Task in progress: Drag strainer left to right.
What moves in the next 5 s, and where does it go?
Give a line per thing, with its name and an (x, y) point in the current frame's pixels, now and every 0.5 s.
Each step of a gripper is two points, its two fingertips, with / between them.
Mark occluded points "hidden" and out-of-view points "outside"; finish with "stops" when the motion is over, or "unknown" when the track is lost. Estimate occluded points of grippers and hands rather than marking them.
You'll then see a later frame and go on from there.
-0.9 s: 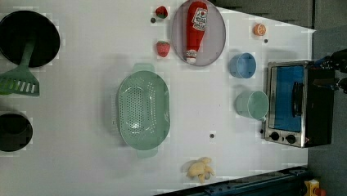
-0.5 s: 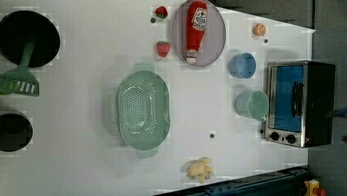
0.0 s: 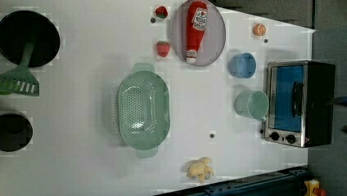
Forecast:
green strainer: (142, 110) (142, 110) (142, 110) (144, 110) (147, 110) (151, 109) (158, 107) (167, 103) (180, 101) (200, 100) (216, 100)
robot gripper: (327, 102)/(345, 130) (223, 113)/(241, 142) (157, 113)/(171, 143) (144, 106)/(153, 136) (145, 101)/(151, 130) (146, 96)/(149, 124) (154, 95)/(155, 120) (166, 95)/(167, 120) (182, 96)/(182, 119) (201, 96)/(202, 119) (216, 95)/(217, 117)

